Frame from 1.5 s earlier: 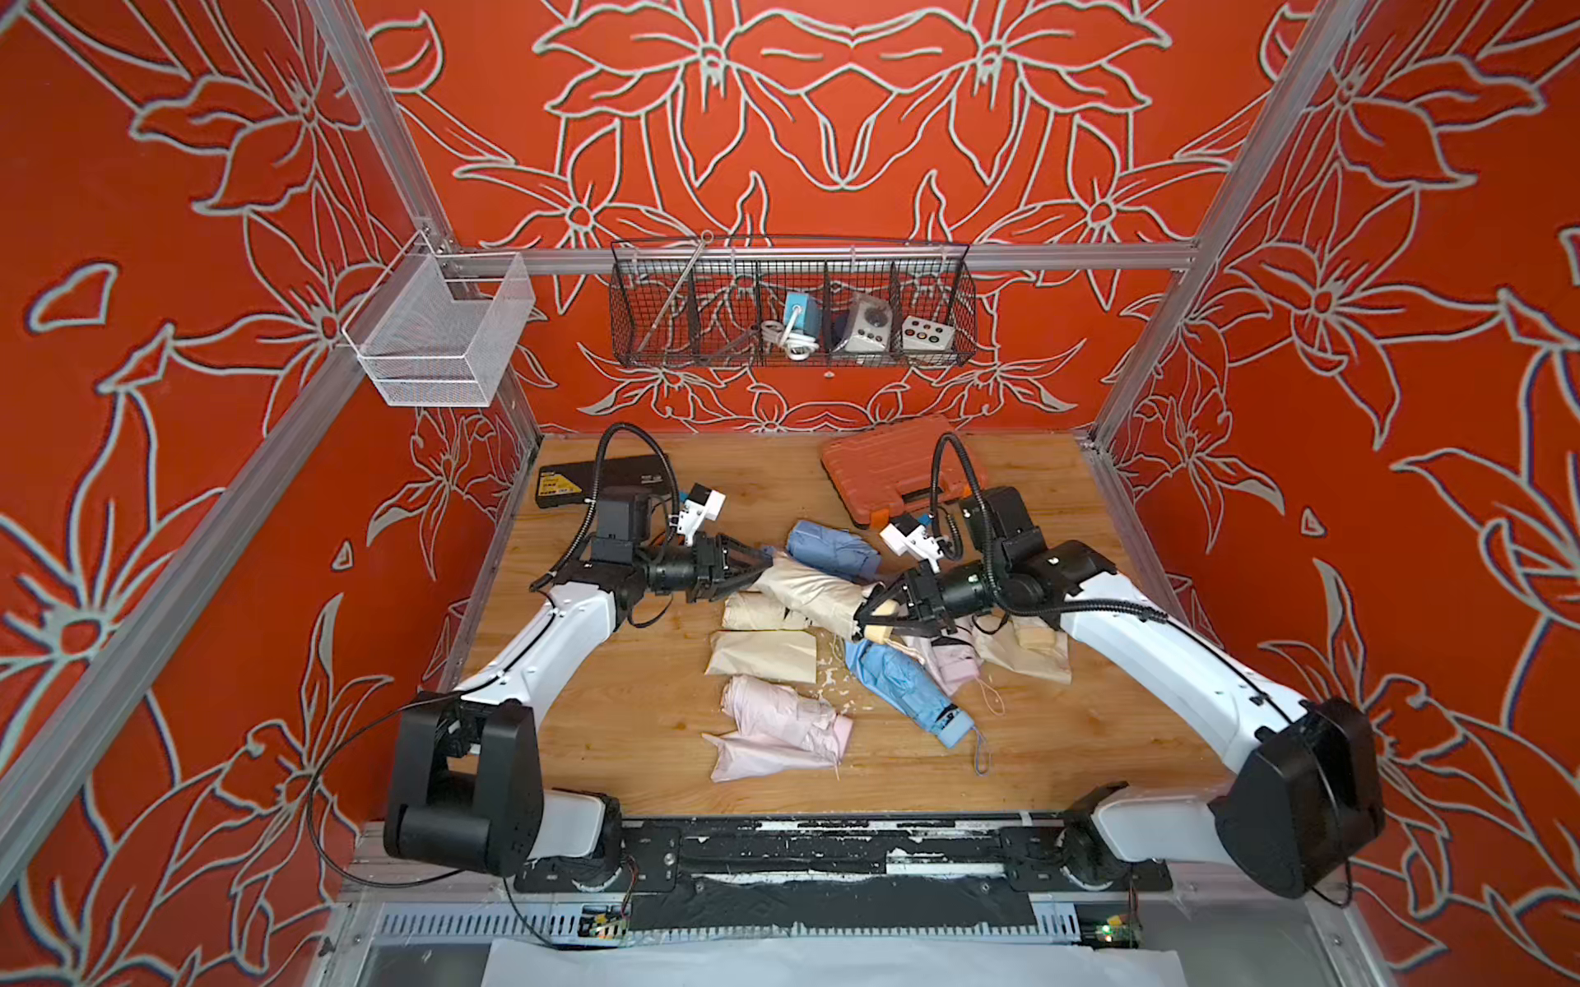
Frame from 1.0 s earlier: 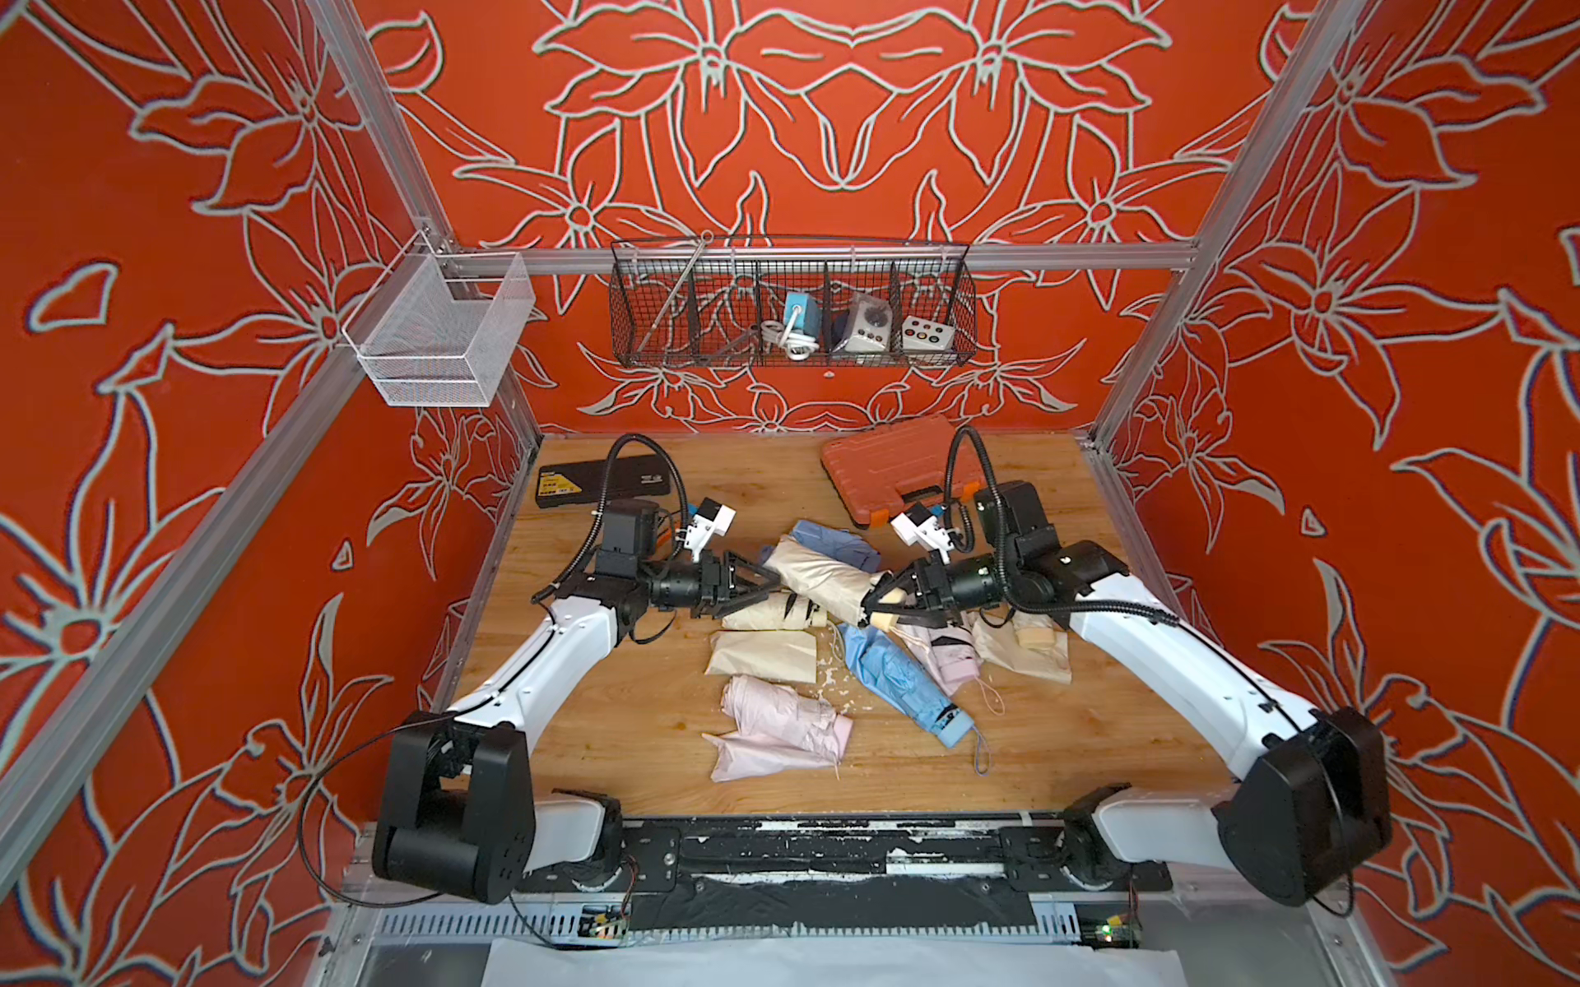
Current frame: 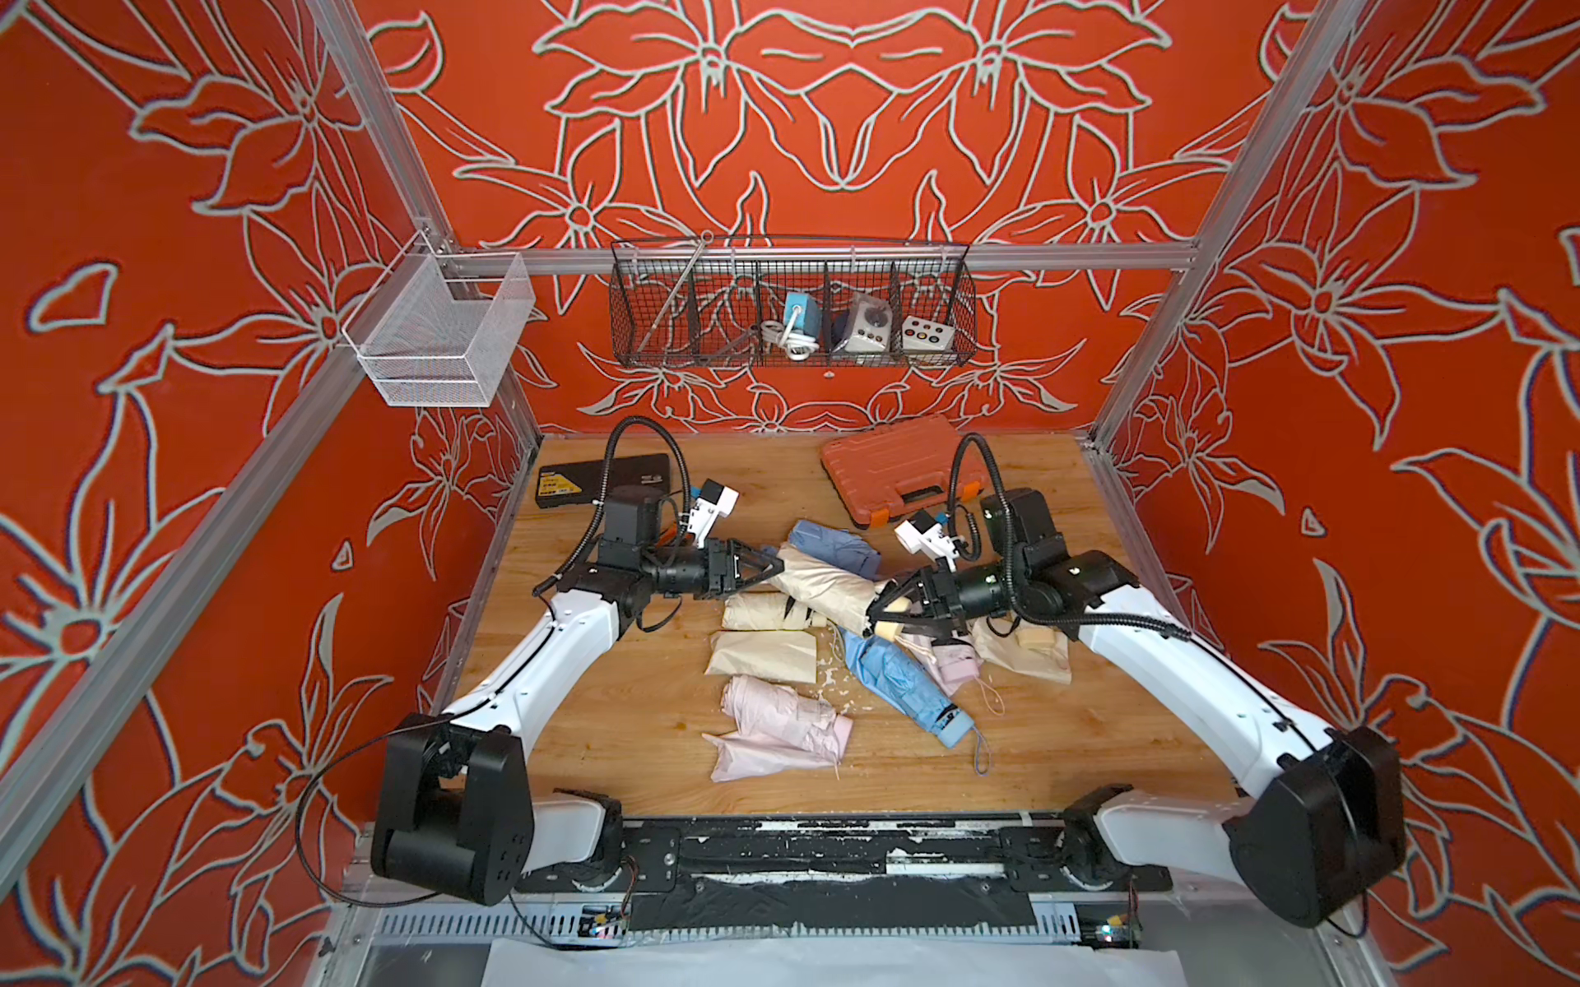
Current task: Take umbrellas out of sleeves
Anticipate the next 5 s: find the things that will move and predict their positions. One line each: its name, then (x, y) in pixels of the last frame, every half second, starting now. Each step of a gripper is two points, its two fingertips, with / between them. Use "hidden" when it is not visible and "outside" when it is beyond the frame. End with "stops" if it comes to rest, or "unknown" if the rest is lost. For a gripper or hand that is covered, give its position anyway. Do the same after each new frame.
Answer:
beige folded umbrella: (834, 592) (833, 594) (831, 596) (829, 596) (829, 592) (829, 592) (828, 591) (828, 586) (838, 577) (847, 568) (845, 562)
beige umbrella sleeve: (825, 587) (822, 589) (819, 591) (817, 591) (815, 587) (817, 587) (815, 586) (816, 581) (825, 572) (834, 563) (833, 557)
robot's left gripper: (772, 573)/(782, 568) (775, 568)/(776, 567) (750, 556)/(751, 556) (763, 573)/(778, 563) (752, 575)/(772, 579) (753, 556)/(773, 582) (758, 570)/(776, 602) (761, 566)/(776, 594) (766, 570)/(775, 585) (762, 559)/(763, 560) (735, 534)/(756, 529)

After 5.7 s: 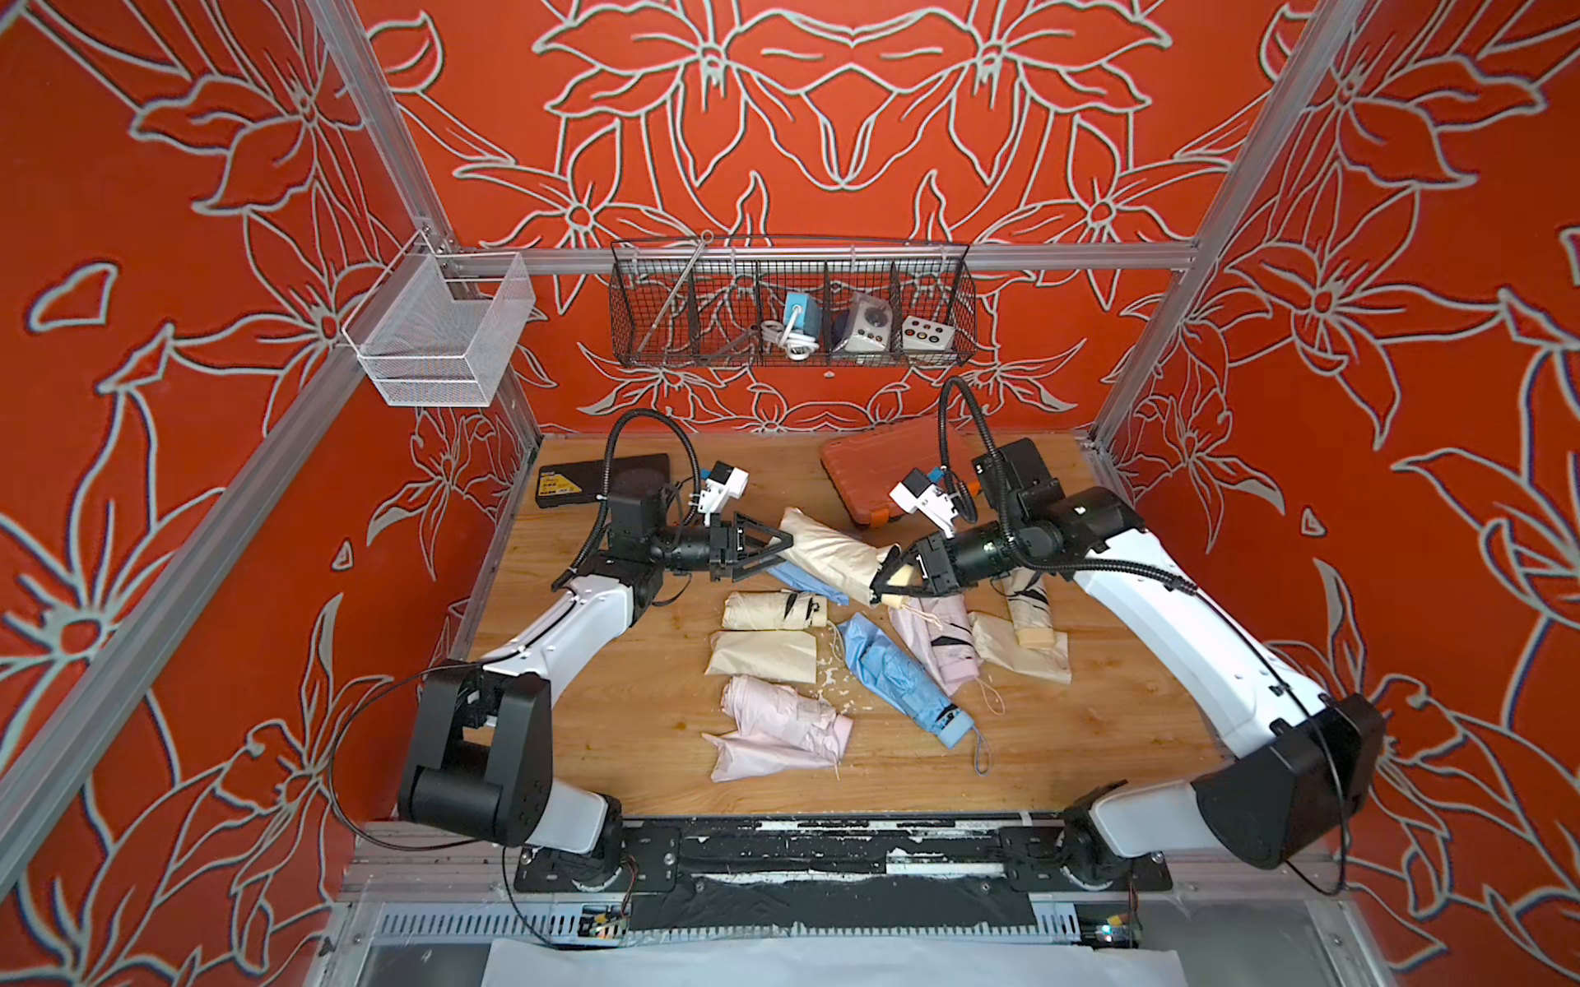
robot's left gripper: (774, 564)/(781, 545) (786, 554)/(789, 546) (777, 550)/(781, 539) (777, 552)/(782, 540) (780, 553)/(780, 551) (761, 538)/(762, 538) (779, 562)/(785, 548) (784, 558)/(787, 552) (779, 555)/(780, 553) (768, 550)/(769, 549) (744, 537)/(744, 536)

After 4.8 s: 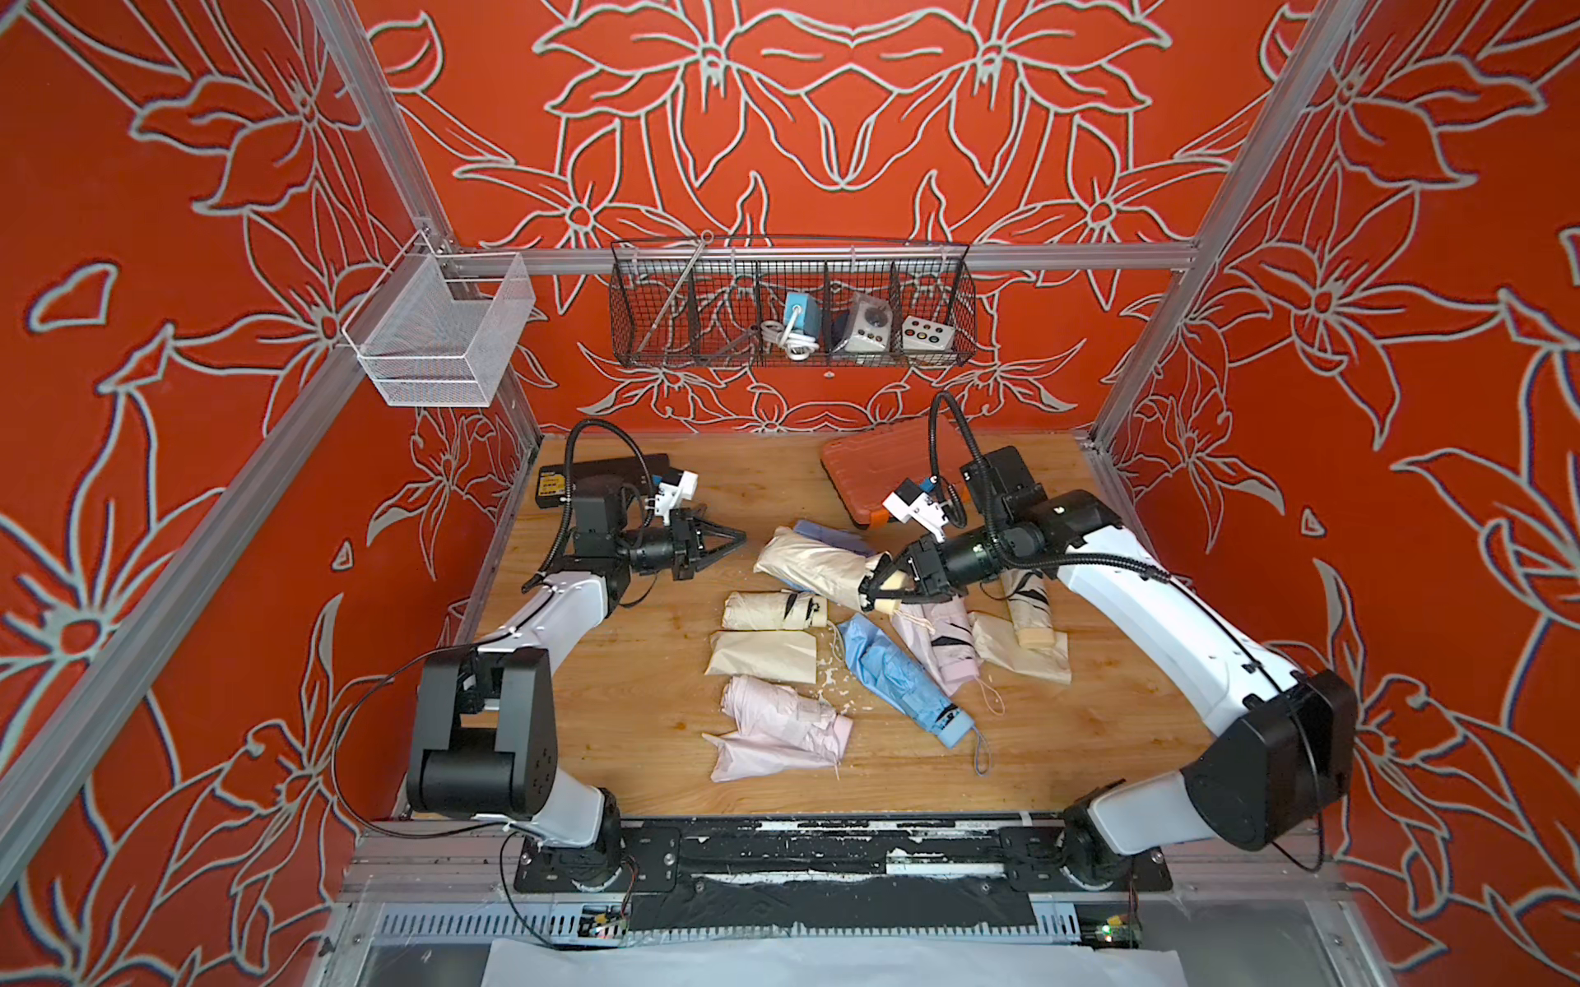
beige umbrella sleeve: (812, 568) (815, 565) (820, 565) (819, 565) (808, 566) (814, 572) (811, 564) (808, 557) (800, 552) (784, 547) (745, 541)
robot's left gripper: (746, 540)/(746, 539) (757, 559)/(762, 544) (769, 570)/(773, 558) (770, 570)/(771, 564) (756, 556)/(756, 555) (731, 545)/(733, 538) (764, 567)/(769, 541) (765, 547)/(765, 546) (755, 539)/(755, 538) (733, 527)/(733, 526) (683, 520)/(683, 519)

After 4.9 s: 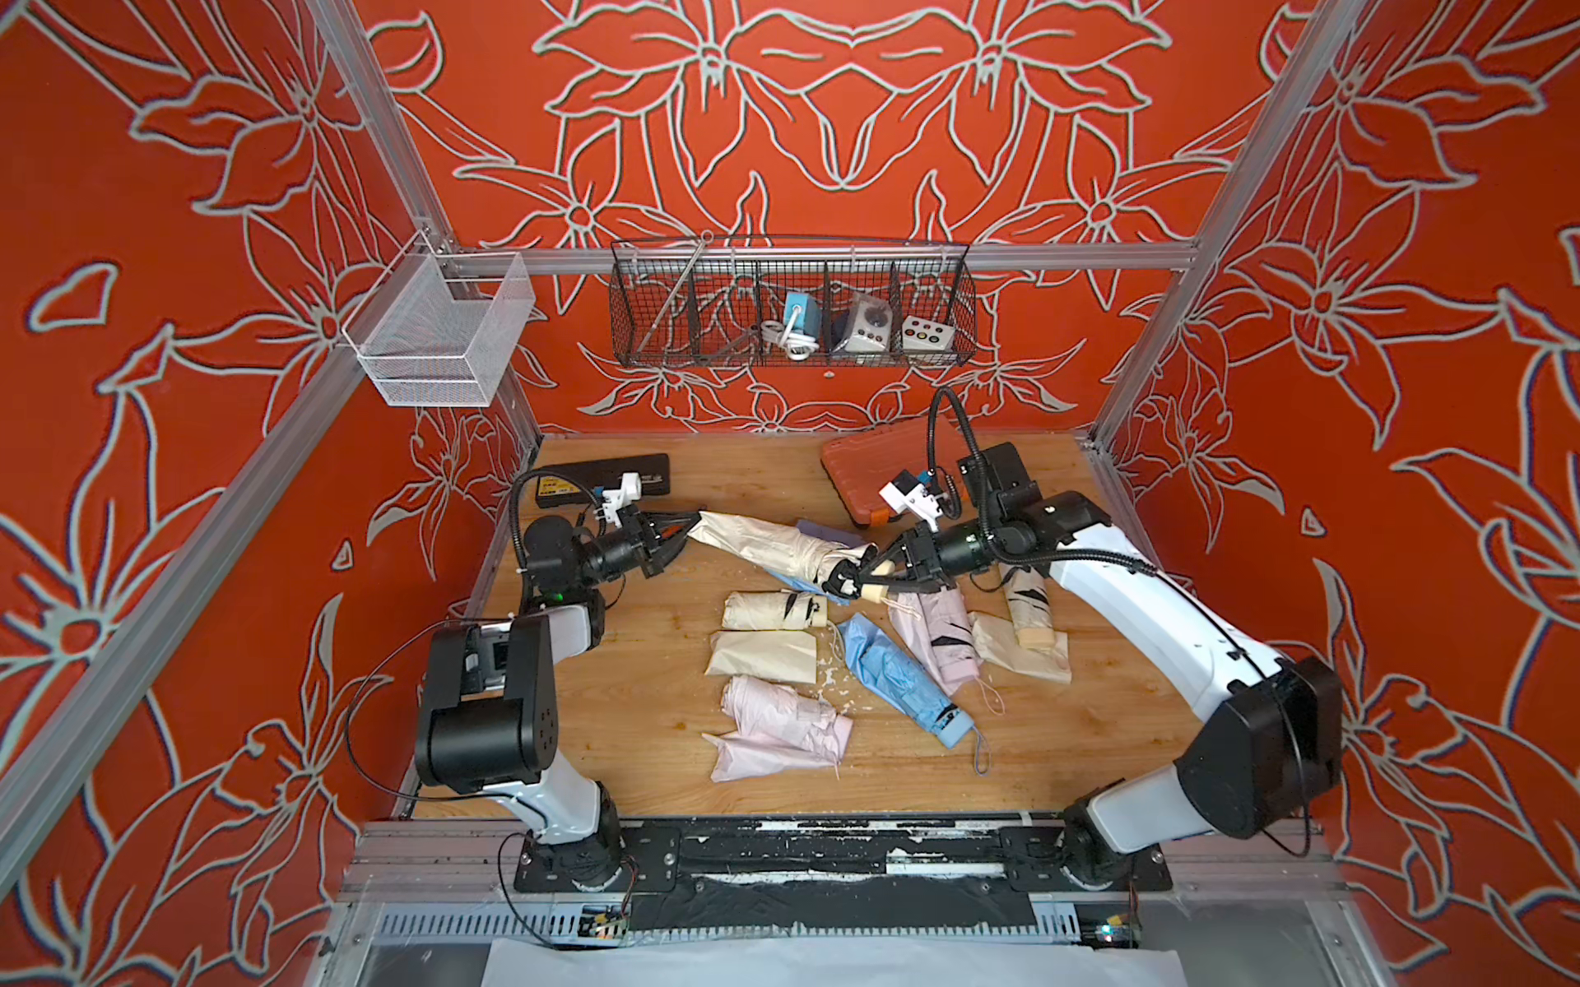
beige folded umbrella: (829, 560) (856, 538) (841, 516) (770, 540) (711, 550) (667, 607) stops
beige umbrella sleeve: (760, 543) (711, 549) (695, 576) (667, 602) (664, 612) stops
robot's left gripper: (700, 518)/(700, 517) (668, 524)/(668, 523) (639, 537)/(640, 536) (623, 605)/(624, 604) (601, 639)/(627, 604) (573, 647)/(604, 602) (578, 650)/(609, 605) (587, 645)/(614, 600) (619, 617)/(647, 576) (705, 561)/(742, 542) (710, 565)/(761, 567)
robot's right gripper: (861, 577)/(868, 581) (913, 556)/(923, 560) (888, 529)/(895, 533) (807, 556)/(815, 559) (745, 562)/(753, 564) (693, 607)/(703, 609) (679, 613)/(693, 615) (678, 594)/(719, 588) (745, 504)/(794, 489) (867, 506)/(922, 494) (958, 560)/(1021, 549)

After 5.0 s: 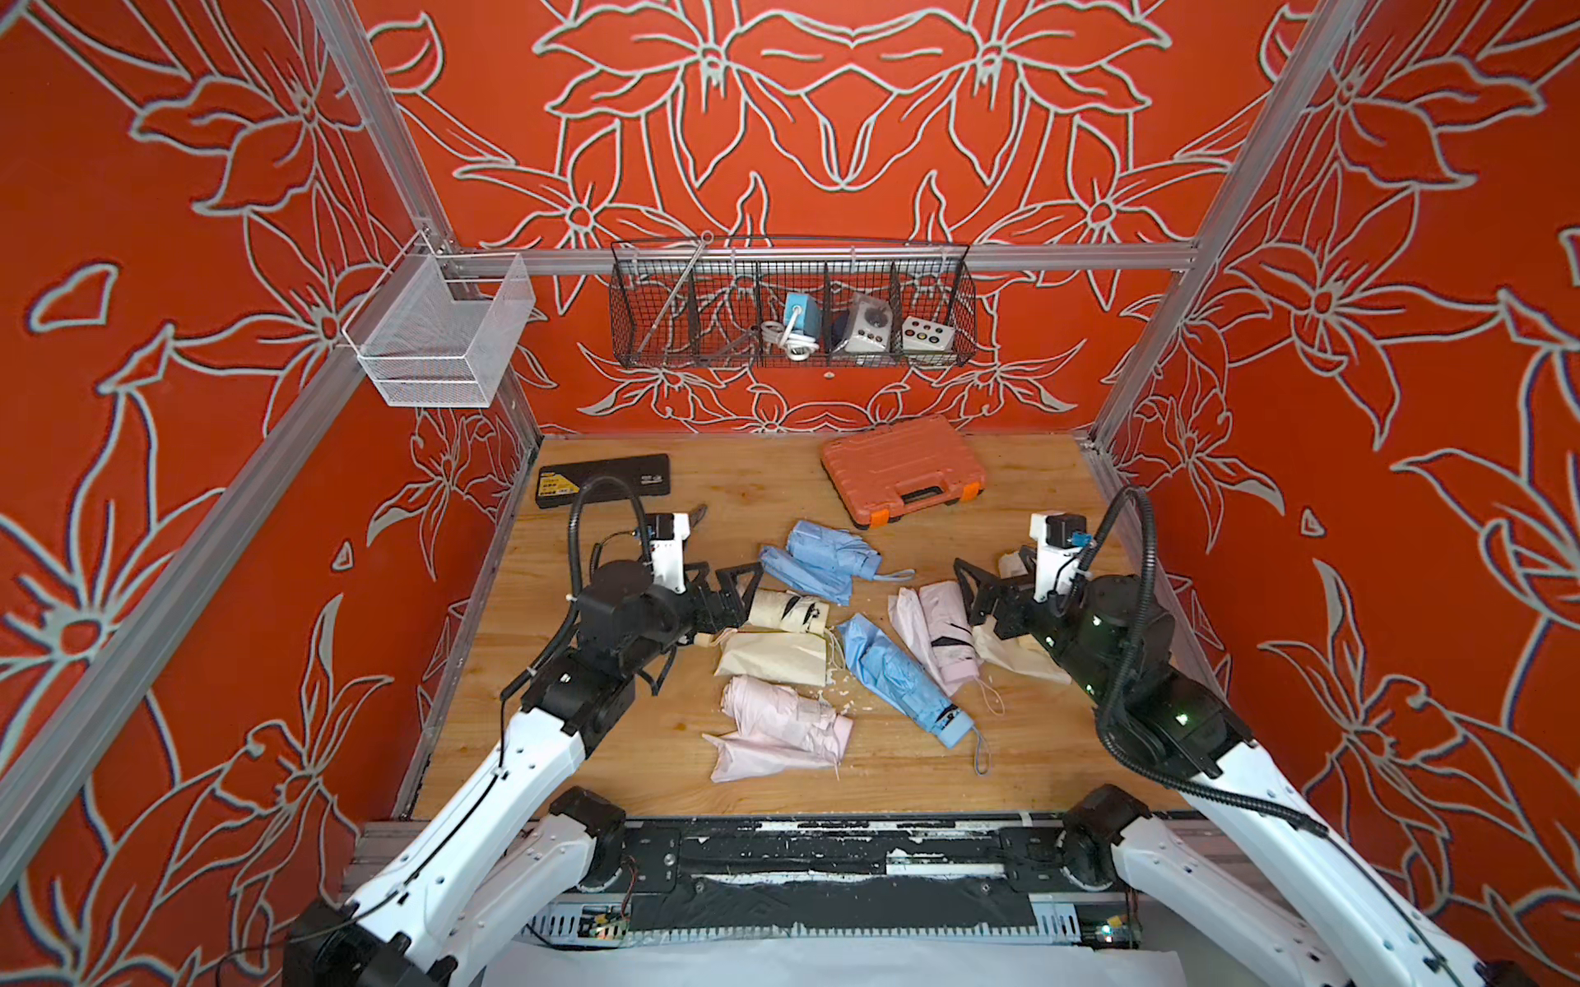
robot's left gripper: (710, 565)/(761, 567) (648, 597)/(706, 599) (629, 604)/(691, 603) (622, 609)/(685, 606) (616, 612)/(679, 606) (599, 608)/(661, 595) (604, 594)/(665, 585) (615, 584)/(676, 580) (633, 576)/(692, 582) (637, 583)/(694, 592) (622, 586)/(680, 587)
robot's right gripper: (958, 560)/(1021, 549) (992, 599)/(1062, 588) (1003, 607)/(1074, 600) (1012, 585)/(1079, 586) (1010, 579)/(1072, 579) (997, 578)/(1055, 573) stops

